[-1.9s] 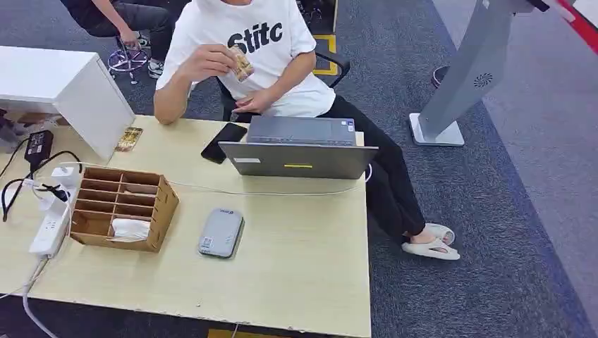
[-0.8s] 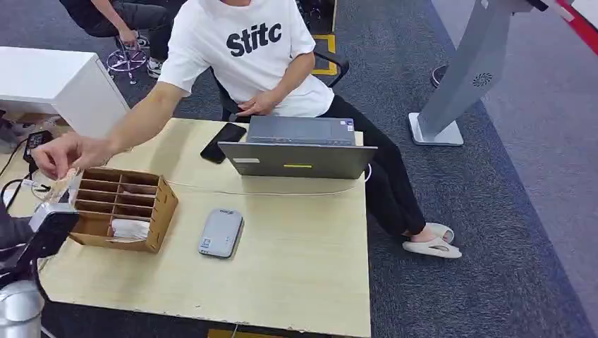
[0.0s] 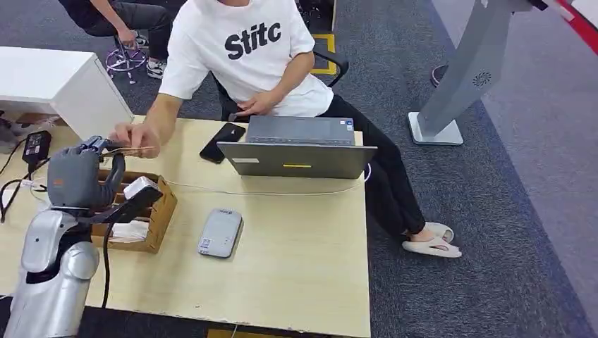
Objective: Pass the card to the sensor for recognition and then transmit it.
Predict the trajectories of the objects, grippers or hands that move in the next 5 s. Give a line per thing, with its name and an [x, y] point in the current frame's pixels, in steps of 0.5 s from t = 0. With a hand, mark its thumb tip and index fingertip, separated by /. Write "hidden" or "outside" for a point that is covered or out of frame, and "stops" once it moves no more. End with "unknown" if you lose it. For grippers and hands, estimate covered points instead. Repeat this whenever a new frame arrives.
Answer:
gold printed card: [129, 149] [146, 164] [164, 178] [181, 192] [204, 217] [217, 218] [216, 218] [197, 196] [167, 159] [147, 127] [170, 129]
robot hand: [119, 156]/[116, 144] [138, 169]/[136, 157] [157, 183]/[156, 170] [177, 196]/[177, 183] [198, 218]/[199, 204] [212, 221]/[214, 209] [214, 222]/[216, 210] [193, 199]/[193, 188] [164, 163]/[164, 151] [141, 138]/[137, 119] [139, 142]/[116, 99]
human hand on the left: [135, 148]/[123, 149] [164, 151]/[156, 156] [193, 155]/[189, 162] [222, 159]/[221, 168] [222, 159]/[221, 168] [222, 160]/[221, 169] [222, 160]/[222, 169] [222, 161]/[222, 169] [182, 145]/[176, 154] [155, 129]/[145, 139] [177, 132]/[171, 141]

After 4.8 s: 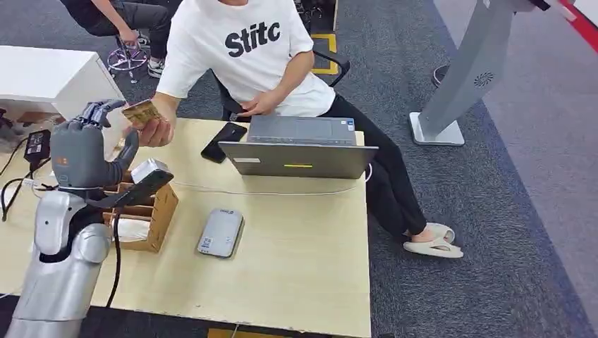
gold printed card: [142, 114] [212, 151] [215, 158] stops
thin pale card: [125, 239] [125, 239] hidden [125, 239] [125, 239] [125, 239] [125, 239] [125, 239] [125, 236] [124, 233] [120, 225]
robot hand: [133, 132]/[123, 103] [148, 157]/[105, 94] [141, 214]/[132, 148] [109, 253]/[119, 184] [93, 288]/[111, 219] [102, 280]/[106, 217] [114, 264]/[111, 204] [118, 262]/[114, 204] [117, 250]/[115, 216] [115, 238]/[116, 227] [110, 229]/[111, 218]
human hand on the left: [151, 120]/[139, 128] [215, 149]/[218, 162] [218, 154]/[221, 169] stops

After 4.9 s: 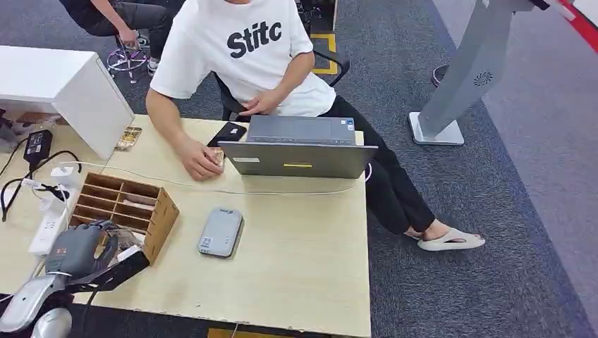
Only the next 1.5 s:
thin pale card: [122, 231] [108, 201] [53, 133] [35, 103]
robot hand: [113, 236]/[113, 225] [97, 201]/[104, 192] [41, 137]/[46, 127] [21, 108]/[28, 97]
human hand on the left: [218, 157]/[221, 170] [218, 157]/[221, 170] [114, 130]/[100, 155] [49, 107]/[47, 127]

